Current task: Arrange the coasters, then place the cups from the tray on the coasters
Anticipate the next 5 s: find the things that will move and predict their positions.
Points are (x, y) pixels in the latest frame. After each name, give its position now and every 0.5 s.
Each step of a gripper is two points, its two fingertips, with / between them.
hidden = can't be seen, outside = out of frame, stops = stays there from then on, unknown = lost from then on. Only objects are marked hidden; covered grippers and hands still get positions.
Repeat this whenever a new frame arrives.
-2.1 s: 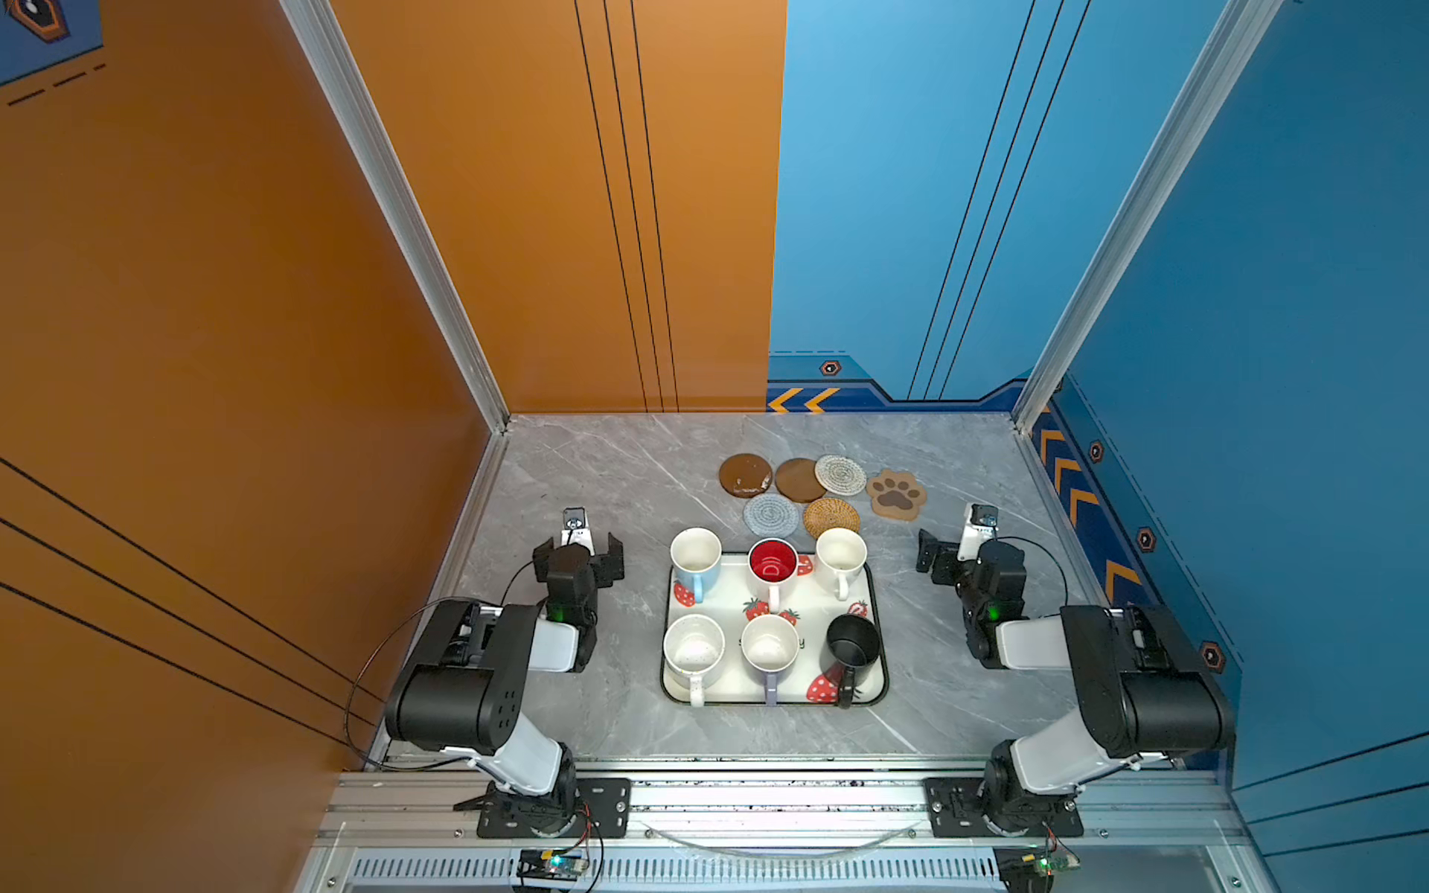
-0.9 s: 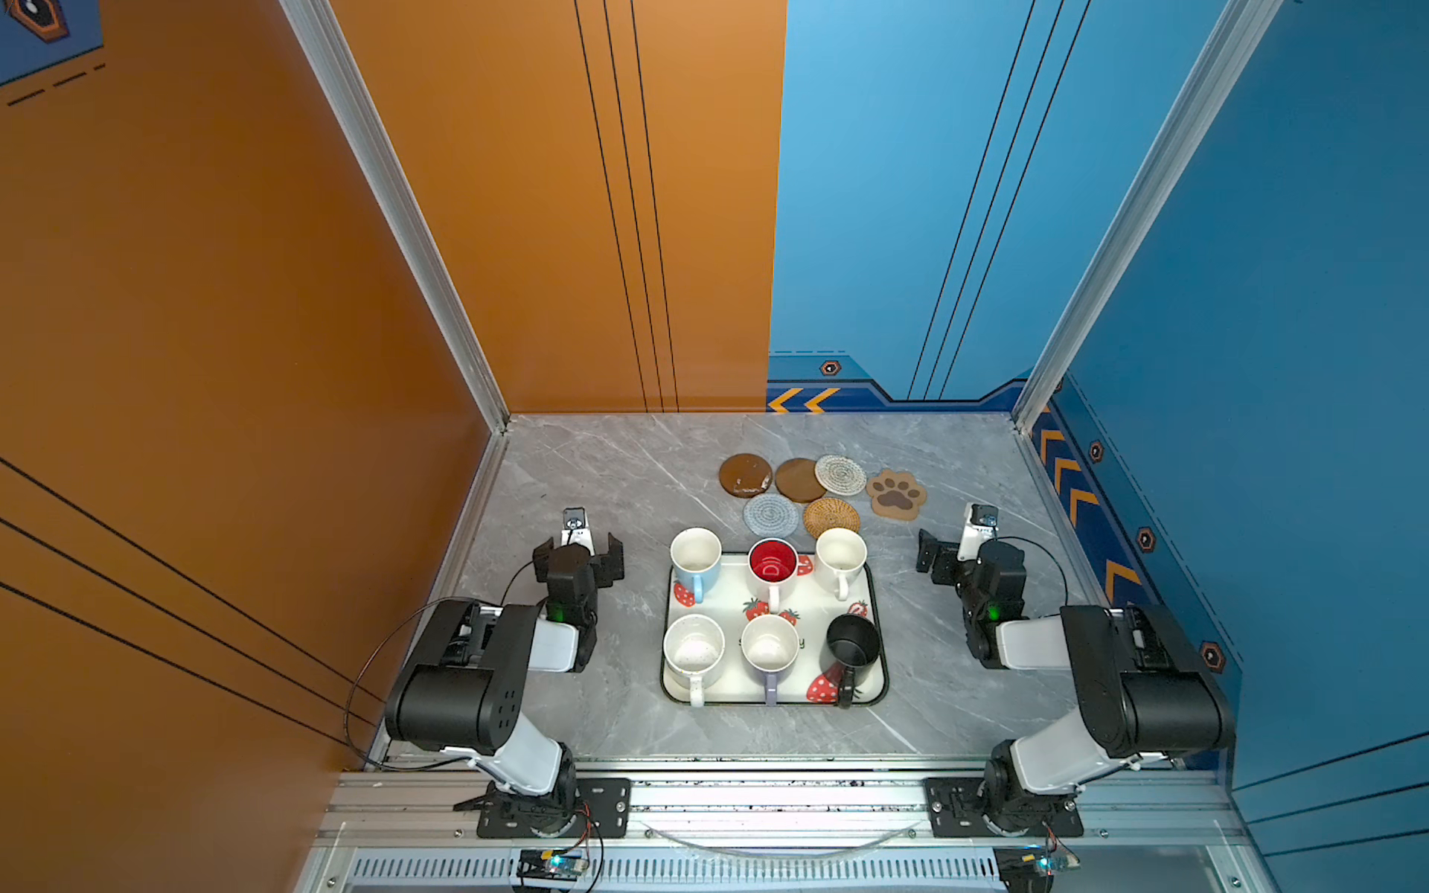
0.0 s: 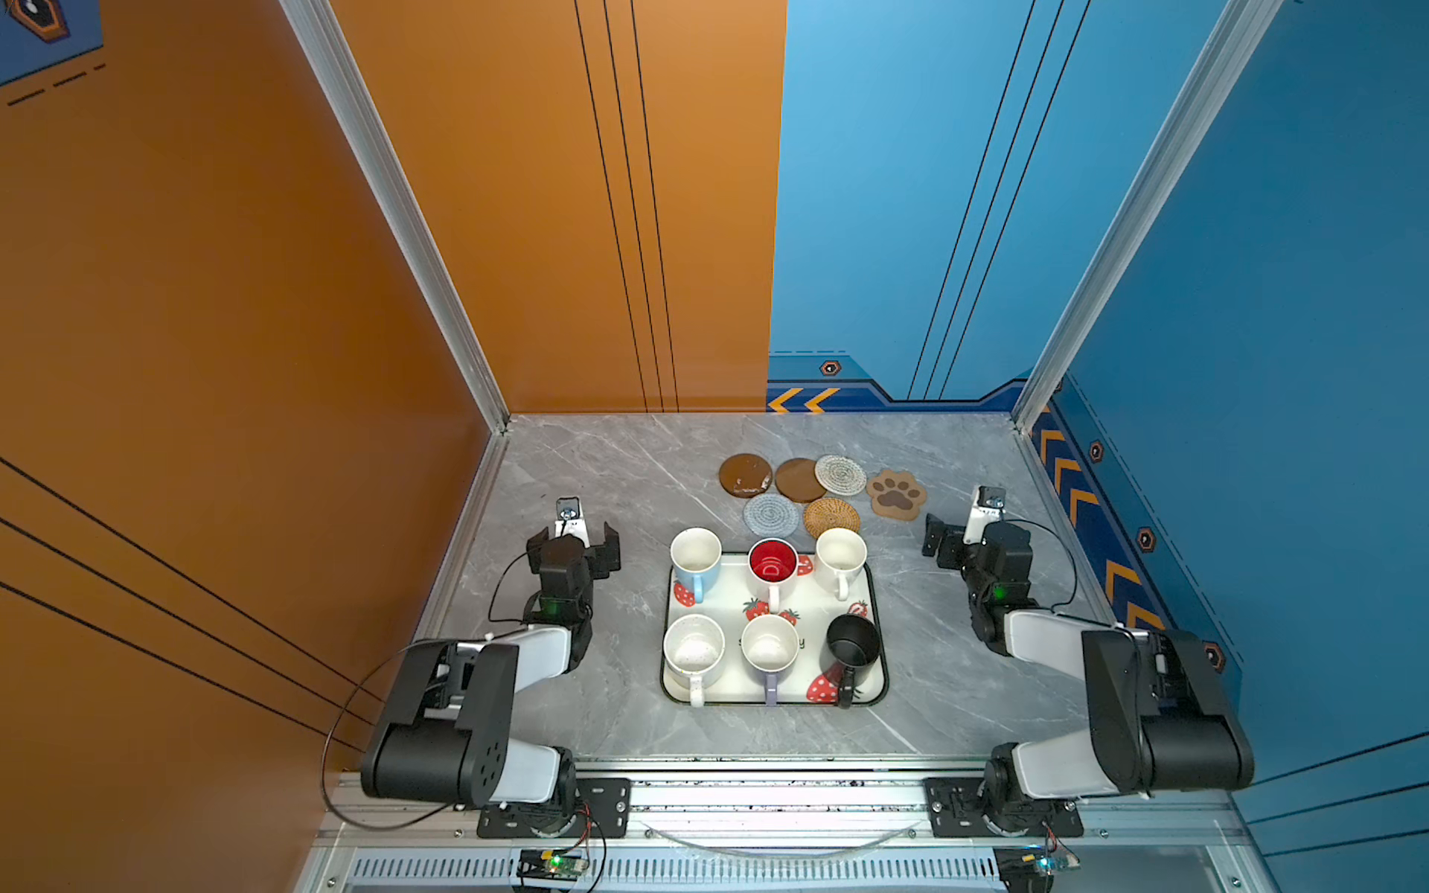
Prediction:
robot's left gripper: (550, 530)/(604, 527) (556, 495)/(611, 492) (626, 515)/(678, 520) (631, 520)/(685, 528) (635, 520)/(689, 529) (637, 521)/(692, 530) (636, 520)/(691, 530) (636, 520)/(692, 530) stops
robot's right gripper: (931, 518)/(986, 524) (938, 450)/(988, 458) (886, 462)/(929, 468) (864, 476)/(906, 475) (868, 497)/(909, 493) (872, 502)/(908, 499) (890, 500)/(926, 499) (888, 496)/(926, 497) (855, 442)/(857, 442) (841, 469)/(841, 470) (855, 472)/(856, 472)

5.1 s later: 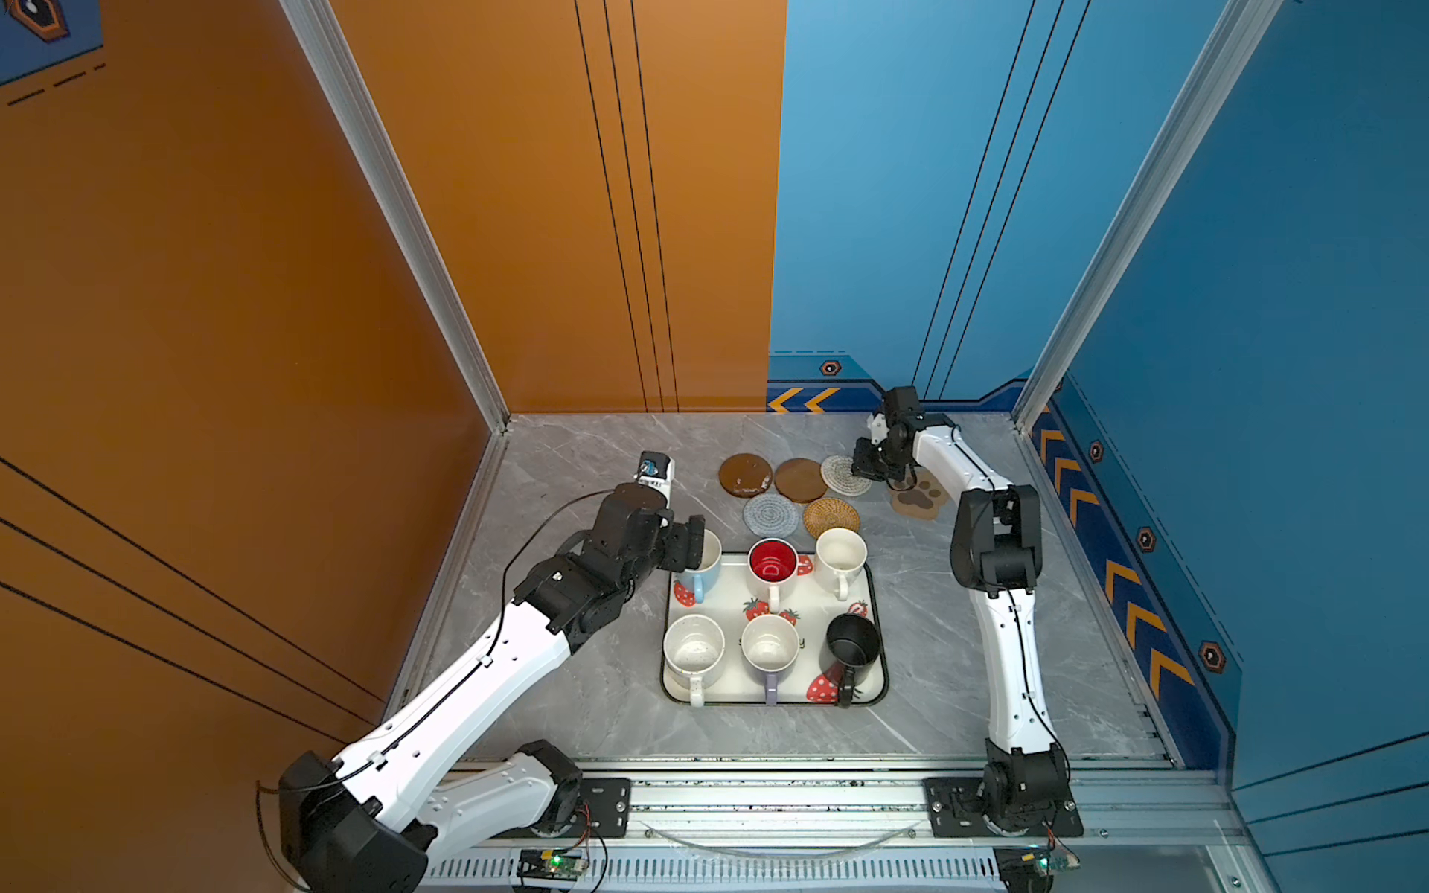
white woven round coaster: (846, 476) (860, 484) (875, 488) (883, 492) stops
robot's left gripper: (648, 511)/(702, 521) (697, 501)/(745, 516) (702, 502)/(750, 518) (703, 502)/(751, 519) (698, 499)/(749, 517) (717, 452)/(769, 472) (762, 427)/(808, 455) (725, 432)/(771, 445) (740, 451)/(783, 464) (737, 463)/(780, 478) (732, 465)/(775, 481)
robot's right gripper: (856, 473)/(857, 473) (871, 482)/(872, 482) (890, 484)/(891, 484) (895, 492)/(896, 492) (885, 492)/(897, 495) (878, 443)/(901, 450) (867, 469)/(897, 480) (870, 469)/(903, 482) (870, 476)/(904, 489) stops

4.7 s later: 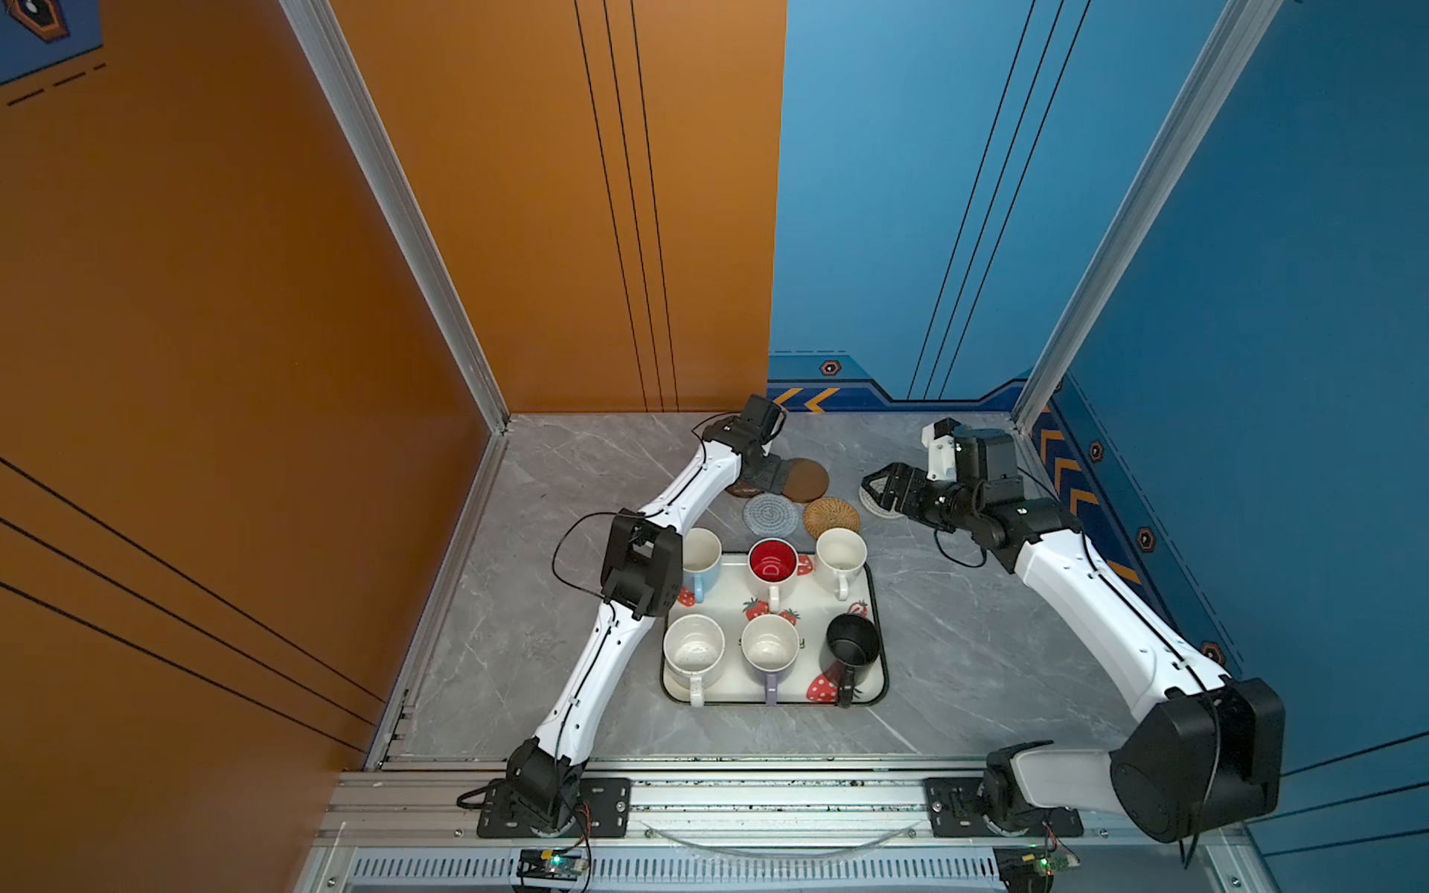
glossy dark brown round coaster: (744, 473) (742, 475) (727, 476) (706, 477) (679, 482) (660, 484) stops
robot's left gripper: (736, 465)/(778, 480) (729, 469)/(772, 485) (720, 469)/(762, 481) (691, 473)/(734, 482) (664, 484)/(706, 490) (645, 486)/(687, 490) (637, 489)/(679, 492) (639, 487)/(682, 491) (737, 468)/(752, 472) (779, 513)/(780, 513) (777, 518)/(778, 519)
robot's right gripper: (866, 483)/(900, 497) (865, 485)/(899, 499) (864, 485)/(899, 499) (861, 486)/(895, 501) (854, 488)/(888, 502) (848, 490)/(882, 504) (847, 491)/(881, 504) (840, 483)/(874, 496) (842, 469)/(846, 470) (848, 478)/(849, 479) (857, 488)/(858, 489)

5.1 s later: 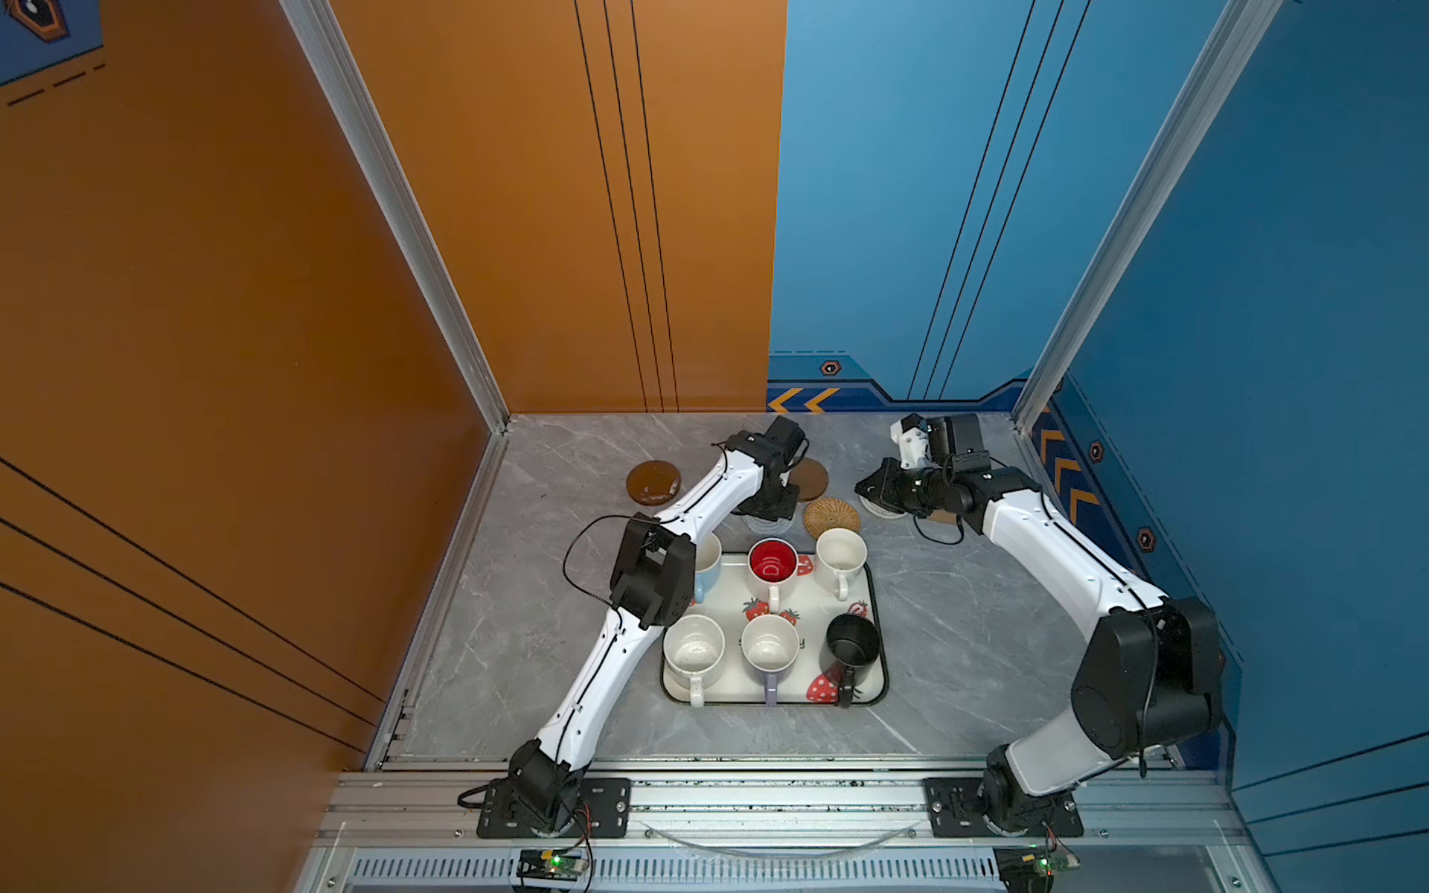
blue-grey woven round coaster: (764, 513) (739, 502) (715, 491) (703, 484) (703, 484) (703, 484) (703, 484) (703, 484) hidden hidden hidden
robot's left gripper: (774, 516)/(775, 516) (743, 501)/(744, 501) (721, 488)/(721, 488) (712, 485)/(713, 485) (709, 486)/(715, 486) (723, 451)/(741, 453) (744, 460)/(776, 465) (738, 465)/(777, 473) (732, 461)/(774, 468) (722, 461)/(765, 468) (721, 464)/(764, 470)
robot's right gripper: (858, 488)/(859, 489) (858, 491)/(859, 492) (859, 494)/(860, 495) (859, 494)/(860, 495) (859, 477)/(860, 477) (863, 461)/(871, 464) (841, 423)/(867, 436) (823, 429)/(846, 444) (808, 453)/(831, 468) (798, 459)/(819, 473) (783, 472)/(797, 481)

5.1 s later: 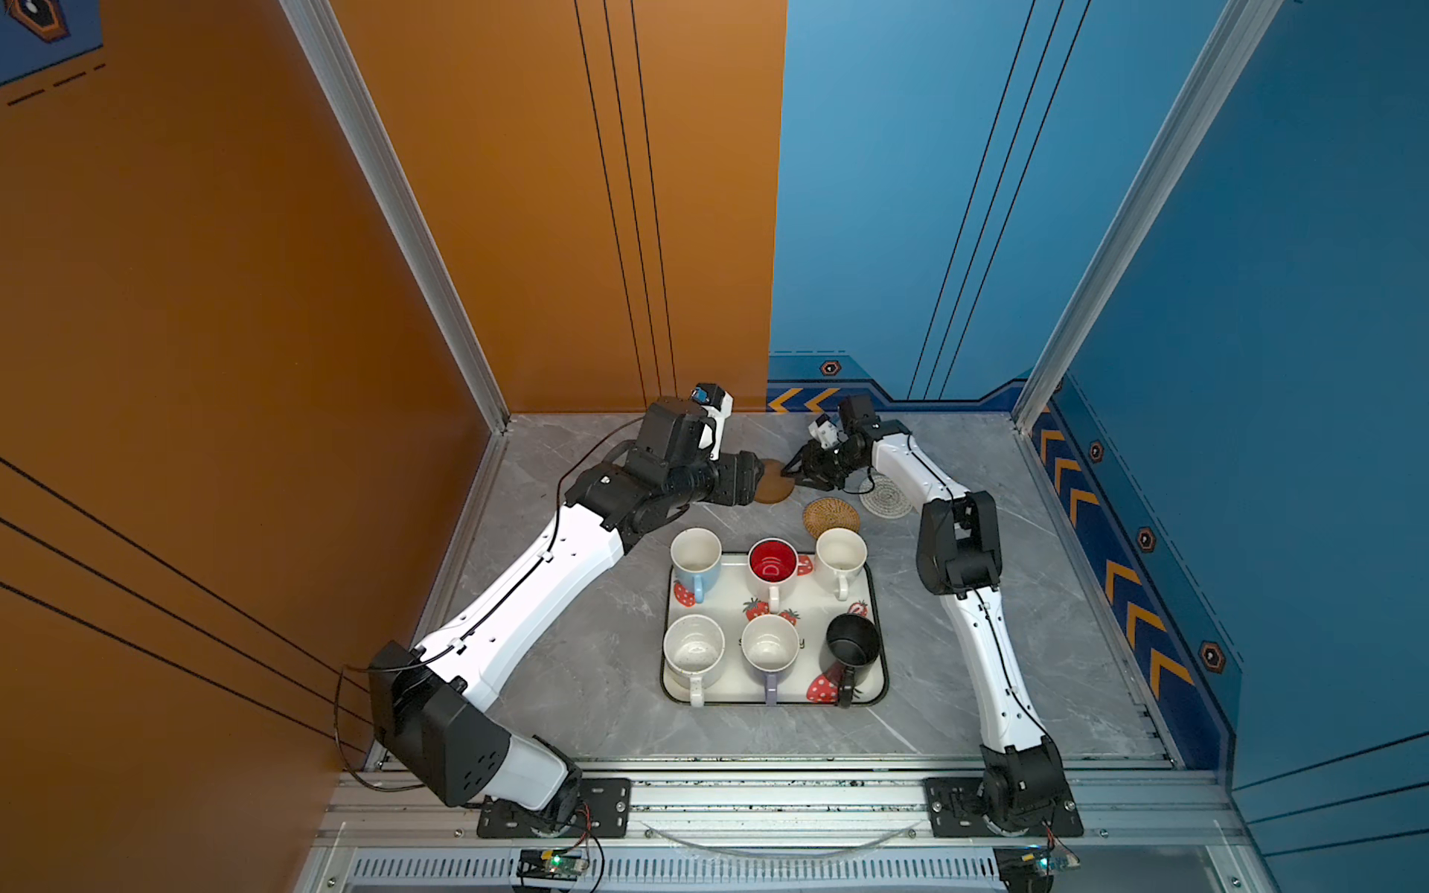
tan rattan round coaster: (831, 518) (831, 518) (831, 518) (831, 518) (830, 518) (826, 509) (821, 487) (817, 469) (812, 460) stops
robot's left gripper: (720, 463)/(763, 469) (719, 465)/(762, 472) (723, 468)/(766, 473) (723, 468)/(766, 473) (723, 472)/(765, 477) (722, 474)/(764, 479) (715, 474)/(758, 479) (707, 478)/(751, 483) stops
robot's right gripper: (783, 473)/(796, 481) (782, 485)/(789, 489) (797, 483)/(804, 487) (832, 483)/(833, 483) (836, 511)/(837, 511) (830, 512)/(831, 512) (825, 486)/(826, 487) (821, 467)/(822, 468) (814, 458)/(815, 459) stops

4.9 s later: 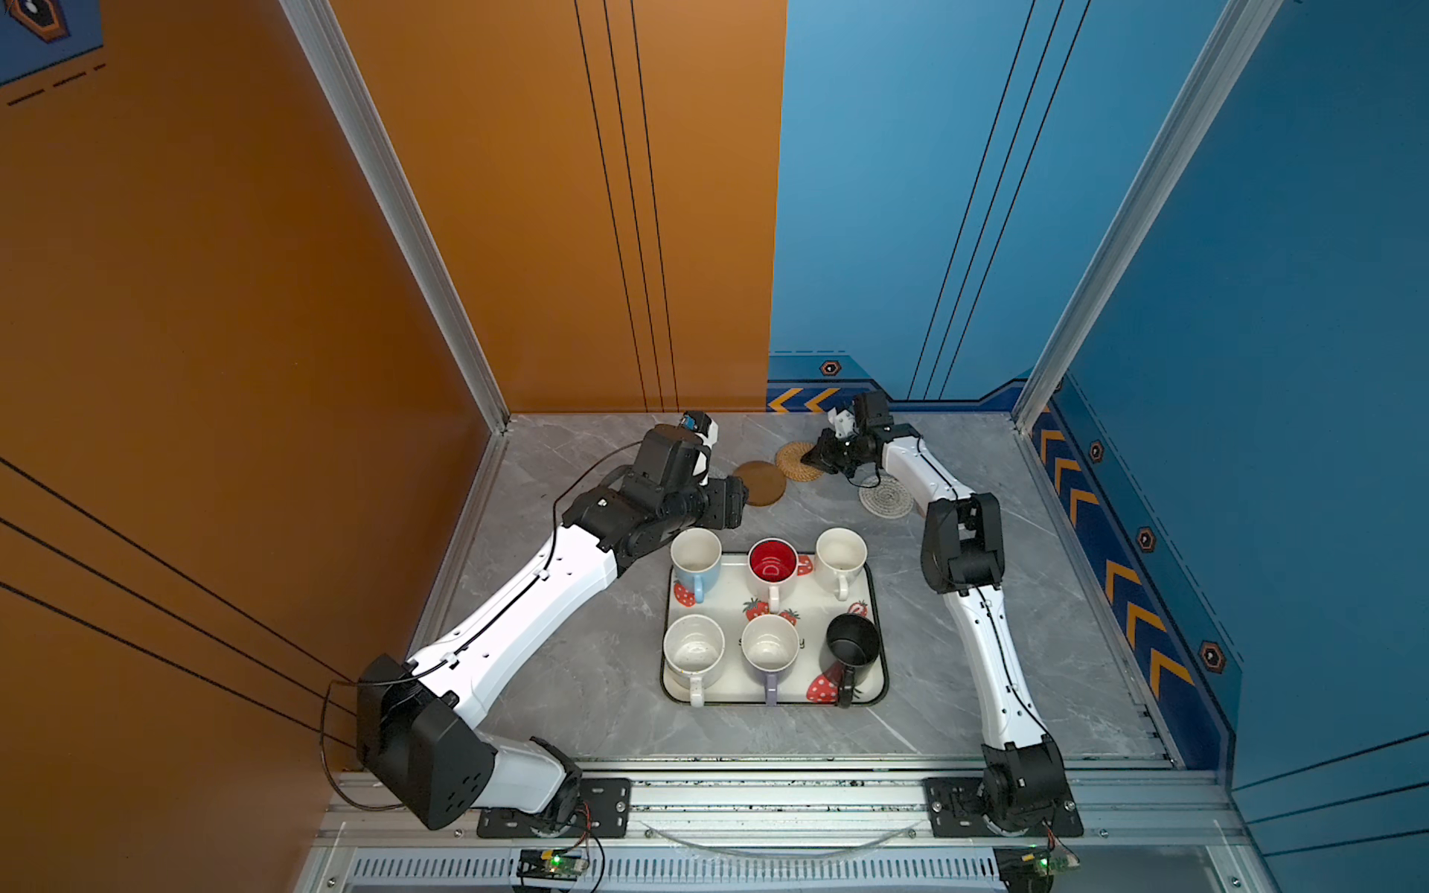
white woven round coaster: (886, 496) (886, 496) (886, 496) (886, 496) (886, 496) (886, 496) (886, 496) (885, 496) (878, 491) (862, 488) (855, 487)
robot's right gripper: (805, 461)/(806, 462) (824, 474)/(825, 474) (821, 481)/(822, 481) (810, 485)/(811, 486) (810, 484)/(810, 485) (815, 482)/(819, 485) (871, 455)/(876, 458) (888, 494)/(890, 495) (880, 497)/(881, 497) (860, 493)/(861, 493) (856, 491)/(857, 492)

